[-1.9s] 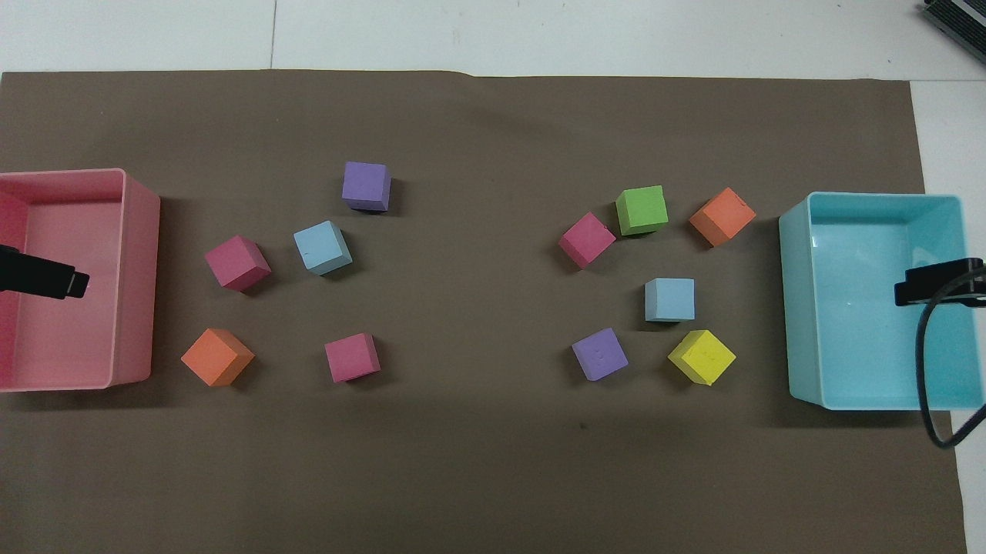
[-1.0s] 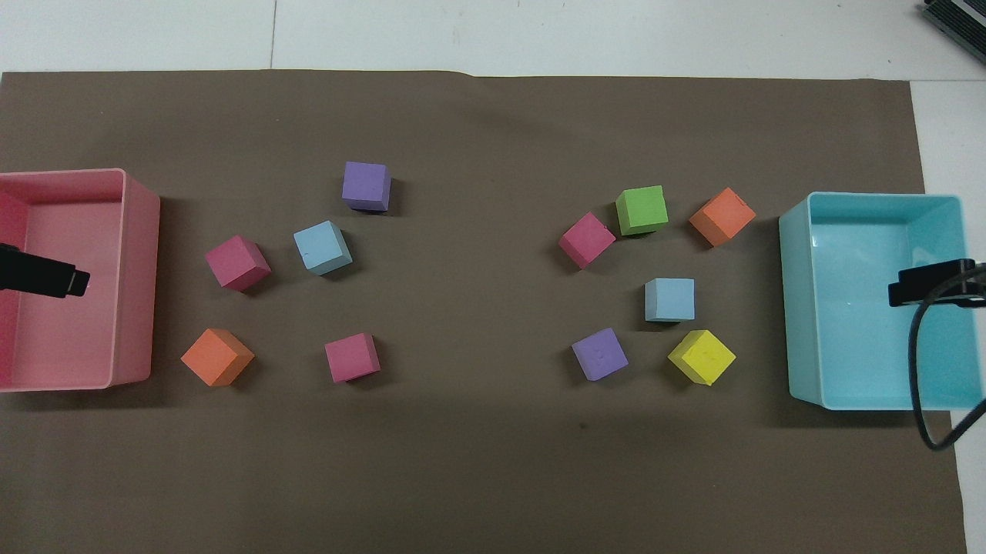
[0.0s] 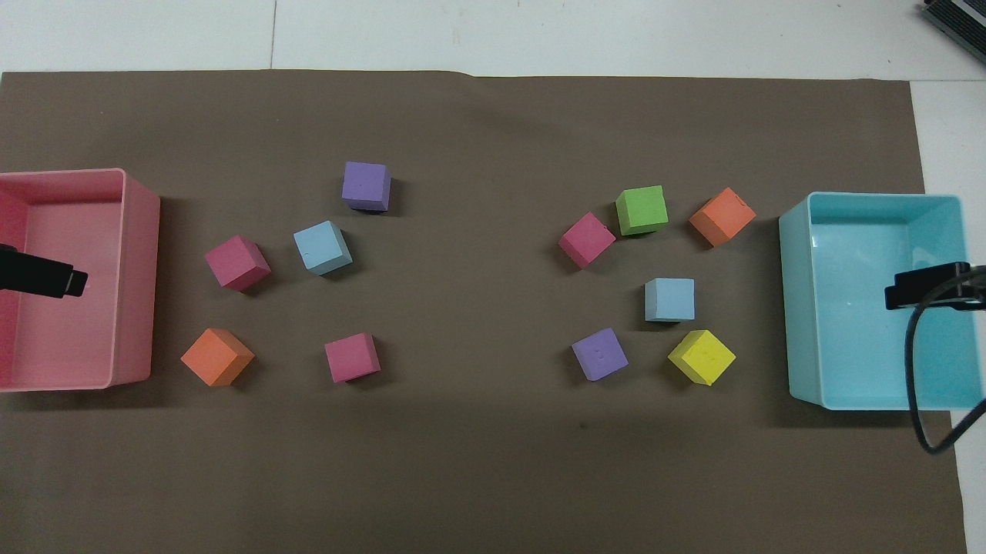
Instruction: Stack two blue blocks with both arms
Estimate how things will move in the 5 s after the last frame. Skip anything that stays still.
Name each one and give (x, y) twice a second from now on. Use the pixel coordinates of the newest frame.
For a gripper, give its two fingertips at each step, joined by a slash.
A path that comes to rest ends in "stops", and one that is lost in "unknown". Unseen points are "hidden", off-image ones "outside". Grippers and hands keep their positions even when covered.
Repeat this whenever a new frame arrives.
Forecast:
robot's right gripper: outside/(895, 298) outside/(894, 302) (984, 310)/(893, 305) (984, 310)/(892, 306) (984, 311)/(892, 306) (984, 311)/(892, 306) (984, 311)/(892, 306) (945, 304)/(859, 301) (818, 274)/(746, 276) (762, 264)/(699, 261) (715, 286)/(658, 280)

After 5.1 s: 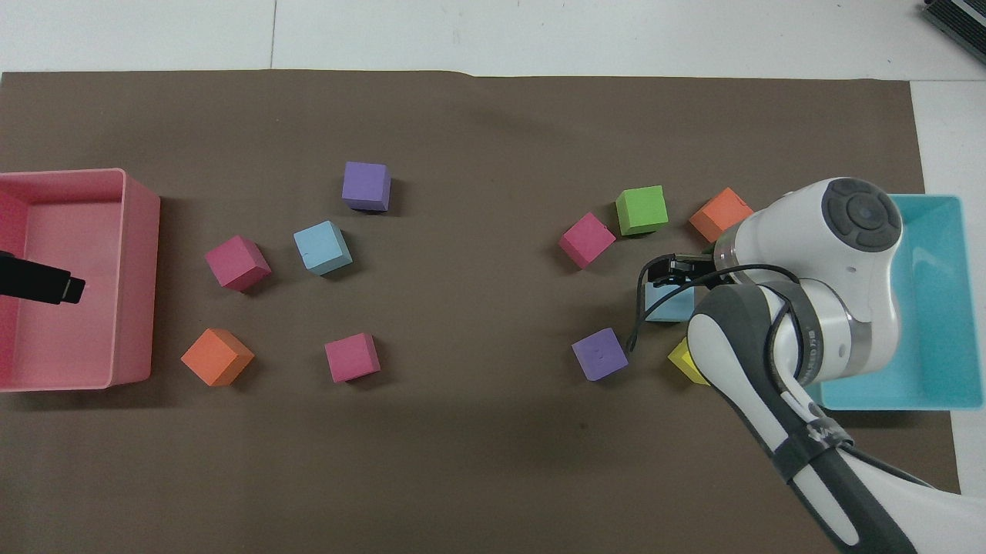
light blue block: (670, 300) (670, 300) (670, 300) (671, 299) (673, 294) (677, 278) (652, 276) (572, 278) (502, 285) (477, 289) (464, 294)
robot's right gripper: (714, 288)/(657, 281) (702, 296)/(649, 290) (692, 305)/(640, 299) (682, 304)/(647, 300) (683, 295)/(650, 295) (694, 278)/(658, 282) (667, 273)/(630, 280) (590, 277)/(551, 280) (514, 285)/(476, 285) (477, 293)/(441, 292) (476, 292)/(442, 291)

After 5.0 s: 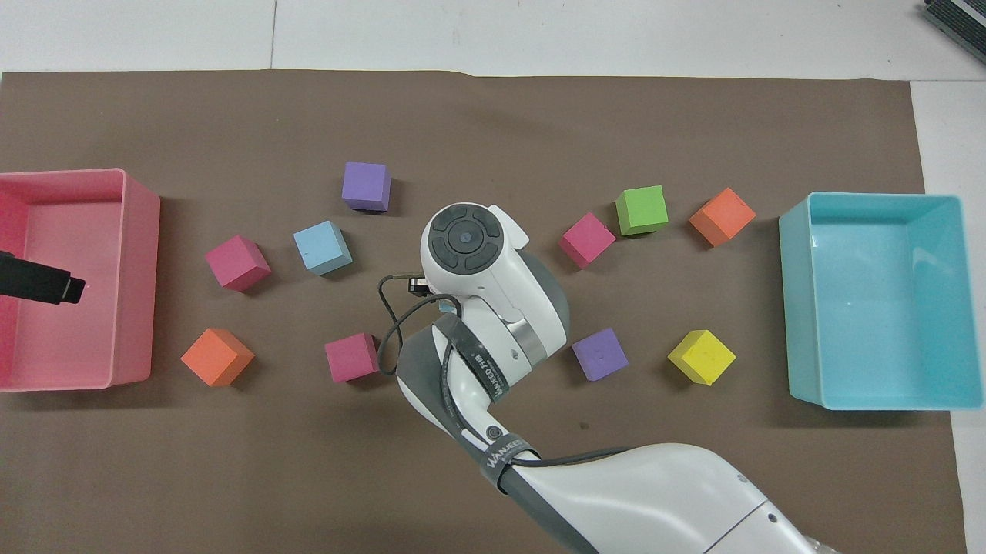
robot's left gripper: (70, 290)/outside (70, 290)/outside (70, 290)/outside (70, 289)/outside (76, 289)/outside (81, 285)/outside (85, 265)/outside (148, 243)/(59, 242) (210, 225)/(130, 230) (240, 226)/(166, 232) (286, 225)/(219, 235)
robot's right gripper: (476, 291)/(442, 291) (482, 300)/(449, 300) (486, 299)/(442, 299) (486, 284)/(429, 285) (521, 258)/(462, 253) (609, 245)/(545, 235) (601, 263)/(547, 251) (567, 277)/(530, 267) (528, 284)/(526, 283) (518, 291)/(518, 291) (516, 293)/(515, 293)

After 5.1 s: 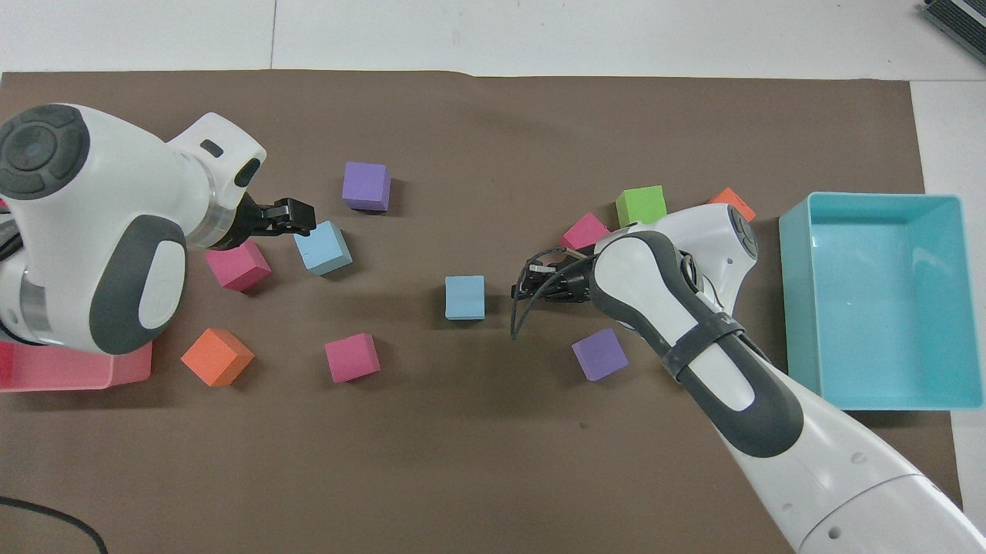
robot's left gripper: (300, 226)/(235, 236) (325, 225)/(267, 239) (332, 224)/(276, 240) (336, 222)/(283, 240) (343, 234)/(292, 253) (357, 245)/(306, 264) (354, 247)/(303, 266) (354, 246)/(305, 265) (349, 233)/(301, 252) (340, 237)/(307, 250) (329, 234)/(295, 243)

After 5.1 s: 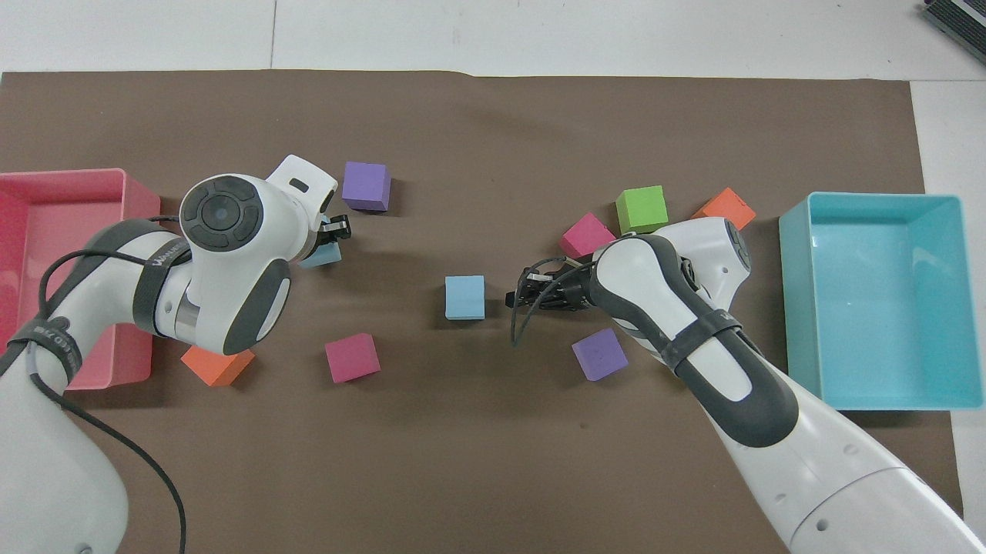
light blue block: (314, 243) (356, 259) hidden hidden hidden hidden (462, 294) stops
robot's left gripper: (330, 234)/(296, 242) (385, 258)/(348, 262) (456, 289)/(417, 289) (493, 310)/(454, 308) (481, 284)/(442, 286) (482, 278)/(445, 279) (477, 288)/(441, 289) stops

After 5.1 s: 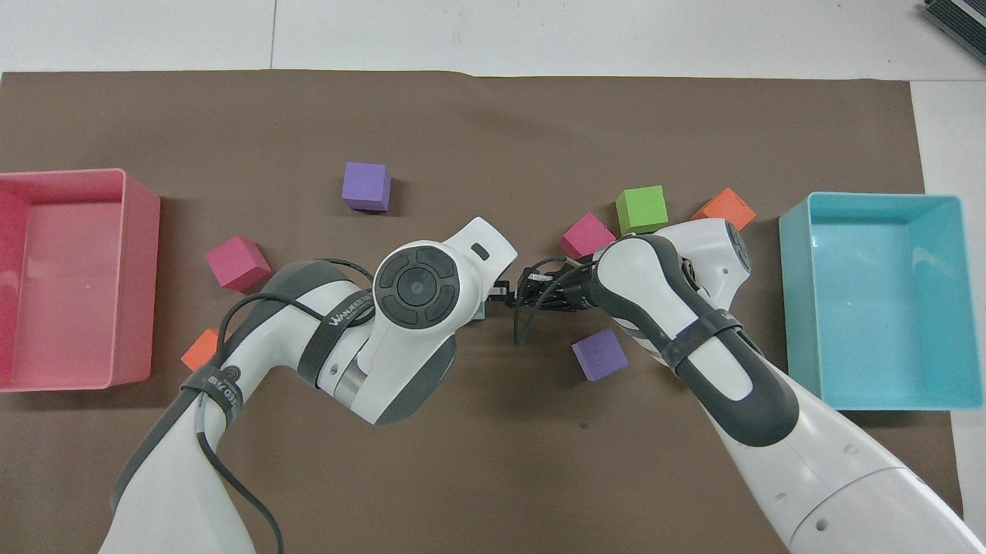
robot's left gripper: (480, 289)/(444, 290) (481, 291)/(446, 292) (494, 290)/(436, 293) (495, 285)/(436, 288) (461, 278)/(398, 282) (339, 271)/(268, 267) (172, 281)/(90, 269) (71, 291)/outside (63, 281)/outside (54, 281)/outside (52, 285)/outside
robot's right gripper: (508, 301)/(508, 301) (508, 301)/(508, 301) (506, 300)/(506, 300) (506, 300)/(506, 300) (506, 300)/(506, 300) (506, 297)/(506, 297) (520, 289)/(516, 287) (572, 277)/(541, 272) (633, 264)/(584, 264) (691, 249)/(632, 253) (784, 232)/(715, 236)

